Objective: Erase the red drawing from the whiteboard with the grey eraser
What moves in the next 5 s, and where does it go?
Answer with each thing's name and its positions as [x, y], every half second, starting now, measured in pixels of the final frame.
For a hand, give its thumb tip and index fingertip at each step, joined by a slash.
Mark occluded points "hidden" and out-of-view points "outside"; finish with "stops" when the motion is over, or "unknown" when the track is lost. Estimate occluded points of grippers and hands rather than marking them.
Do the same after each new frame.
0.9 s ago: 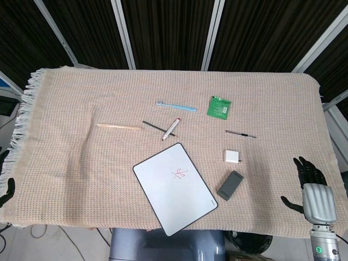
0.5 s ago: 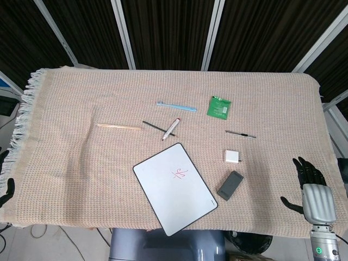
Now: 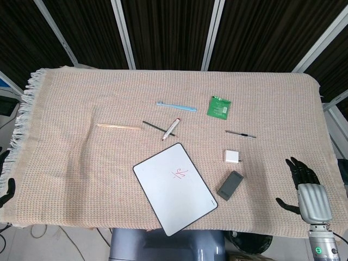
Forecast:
grey eraser: [230, 185] [230, 185] [230, 185] [230, 185] [230, 185] [229, 185] [226, 183] [213, 172] [188, 168] [172, 168] [170, 170]
right robot hand: [276, 198]/[286, 159] [268, 198]/[267, 160] [256, 197]/[240, 166] [247, 194]/[227, 174] [240, 194]/[222, 181] [235, 191]/[219, 179] [231, 189]/[217, 177] [216, 178]/[206, 164] [191, 174]/[181, 160] [176, 174]/[163, 158] [175, 175]/[161, 160]

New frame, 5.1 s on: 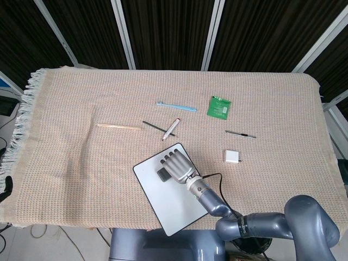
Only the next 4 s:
grey eraser: [171, 170] [186, 178] [186, 174] [188, 165] [208, 156] [237, 160] [242, 175] stops
right robot hand: [176, 176]/[162, 161] [191, 183]/[177, 169] [190, 180]/[177, 165] [192, 171]/[180, 155] [210, 163]/[201, 145] [238, 168]/[233, 149] [243, 183]/[238, 161] [245, 185]/[237, 153] [255, 187]/[248, 148]

